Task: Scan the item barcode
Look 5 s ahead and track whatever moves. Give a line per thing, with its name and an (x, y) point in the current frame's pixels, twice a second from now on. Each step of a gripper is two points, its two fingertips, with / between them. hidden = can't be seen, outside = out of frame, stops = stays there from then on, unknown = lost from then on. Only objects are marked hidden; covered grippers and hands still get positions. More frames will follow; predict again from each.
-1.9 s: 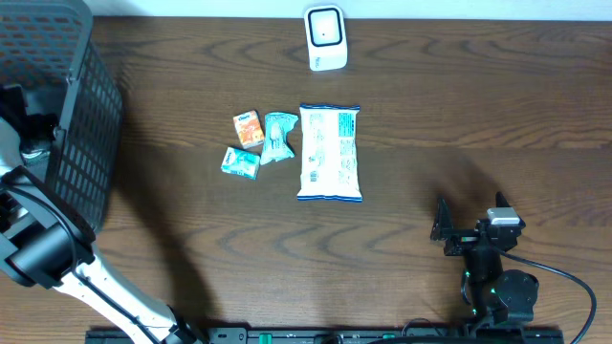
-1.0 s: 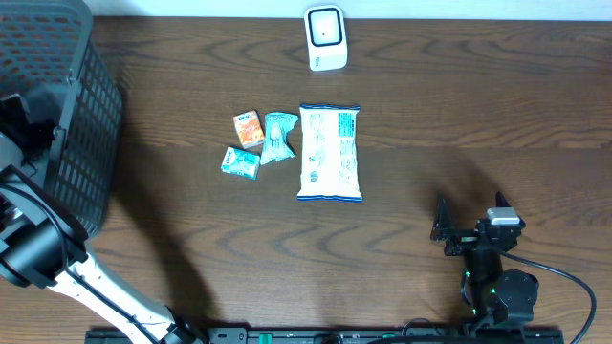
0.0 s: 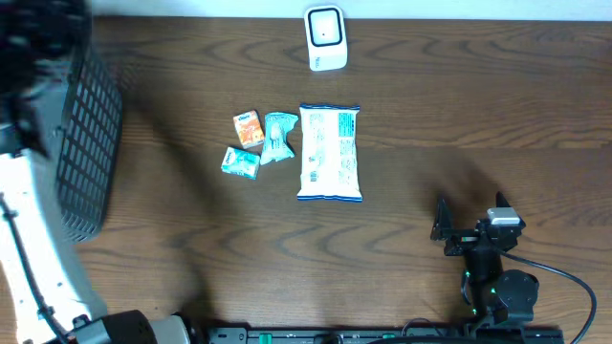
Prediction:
large white and yellow bag: (329, 153) (329, 153) (329, 153) (329, 153) (329, 153) (329, 153) (329, 153) (329, 153) (329, 152) (327, 150) (376, 119)
robot's left gripper: outside (184, 73)/(214, 75) (198, 120)/(226, 122) (191, 104)/(229, 106) (125, 106)/(178, 96) (128, 119)/(180, 107) stops
robot's right gripper: (441, 196)/(493, 193) (441, 196)/(493, 193) (441, 196)/(493, 193) (441, 196)/(493, 193) (441, 196)/(493, 193) (432, 222)/(466, 185) (433, 161)/(481, 124) (341, 119)/(382, 100) (332, 143)/(365, 141) (330, 156)/(331, 156) (377, 127)/(377, 127)

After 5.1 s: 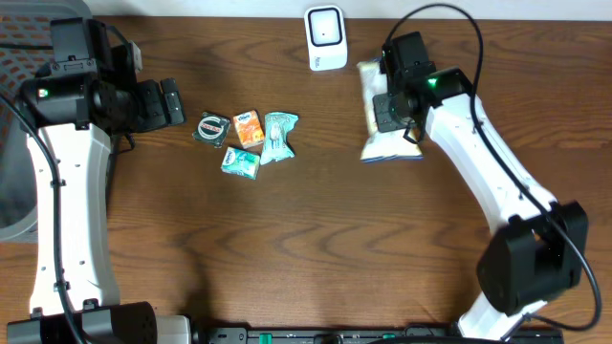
large white and yellow bag: (388, 112) (405, 126) (367, 143) (367, 145) (384, 140) (351, 140) (345, 142) (345, 142) (355, 134) (395, 118) (402, 127)
robot's right gripper: (396, 112)/(396, 112) (418, 132)/(419, 132) (360, 155)/(363, 153) (407, 131)/(407, 131) (418, 138)/(420, 137) (352, 142)/(366, 133) (355, 139)/(396, 144) (341, 132)/(372, 149) (347, 143)/(347, 143) (412, 101)/(412, 101) (405, 138)/(417, 129)

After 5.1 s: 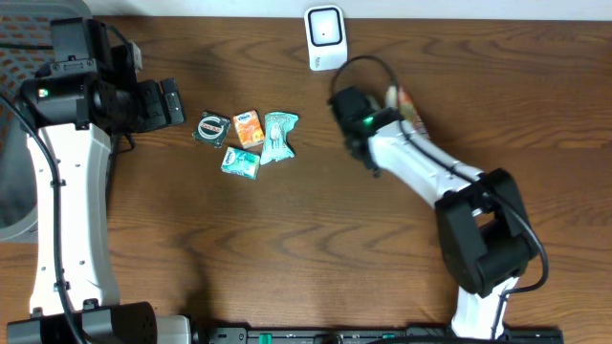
large white and yellow bag: (404, 129) (378, 158) (377, 157) (376, 157) (372, 157) (365, 161) (365, 158) (365, 158) (370, 150) (373, 142) (372, 143)
robot's right gripper: (381, 148)/(398, 133) (356, 120)/(366, 116) (363, 158)/(363, 158) (380, 141)/(381, 141) (385, 170)/(389, 170) (363, 141)/(380, 139) (361, 130)/(378, 129) (364, 135)/(371, 135) (364, 185)/(366, 185) (376, 118)/(385, 117) (371, 129)/(393, 129)

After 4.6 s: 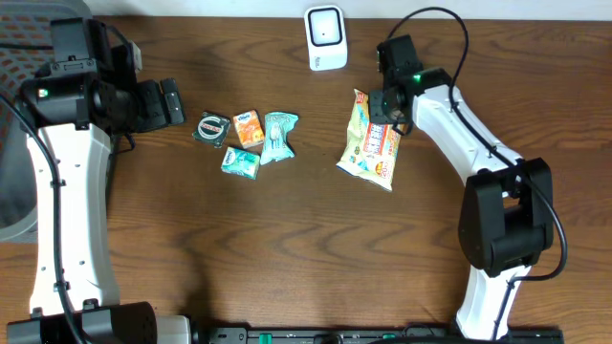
large white and yellow bag: (373, 140) (372, 144) (372, 146) (373, 146) (373, 146) (377, 148) (382, 150) (383, 151) (378, 151) (372, 151) (361, 152)
robot's right gripper: (381, 112)/(389, 112) (375, 128)/(397, 129) (364, 162)/(380, 161) (394, 185)/(413, 183) (342, 134)/(387, 130) (346, 157)/(386, 147) (363, 159)/(389, 151) (384, 140)/(395, 138) (353, 161)/(374, 159) (374, 125)/(415, 127) (359, 139)/(390, 144)

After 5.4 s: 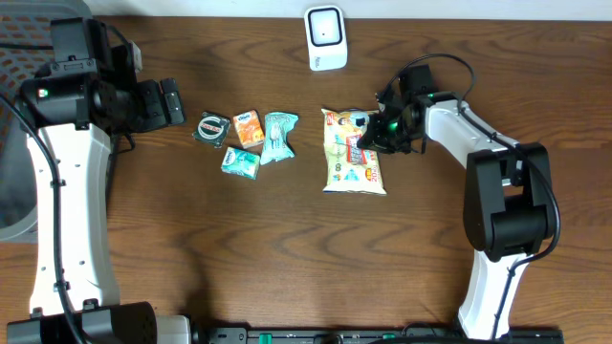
large white and yellow bag: (352, 152) (360, 104) (322, 37) (336, 47) (436, 76) (548, 118) (550, 119) (558, 123) (562, 126) stops
robot's right gripper: (362, 147)/(362, 147) (370, 92)/(370, 93) (343, 21)/(343, 21) (333, 36)/(334, 36) (472, 54)/(473, 54) (545, 91)/(592, 106) (493, 106)/(509, 111) (518, 130)/(539, 137) (420, 106)/(440, 113) (291, 121)/(312, 120) (271, 134)/(292, 130)

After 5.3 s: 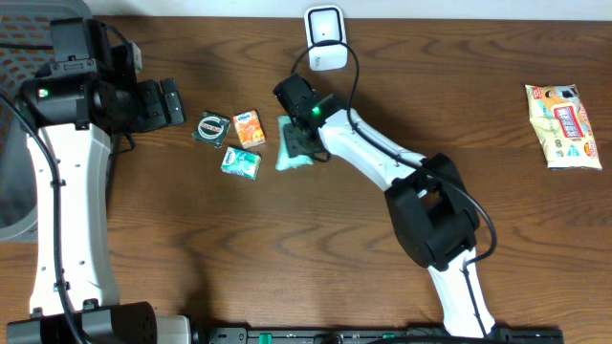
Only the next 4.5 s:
light teal wrapped packet: (294, 142) (328, 150) (325, 148) (328, 149) (342, 147) (377, 159) (386, 162) stops
robot's right gripper: (295, 146)/(317, 142) (307, 128)/(334, 119) (307, 154)/(329, 140) (321, 153)/(329, 149) (337, 139)/(340, 139) (375, 157)/(385, 164) (395, 158)/(412, 166) (409, 184)/(417, 185) (400, 130)/(412, 134) (396, 179)/(400, 179)

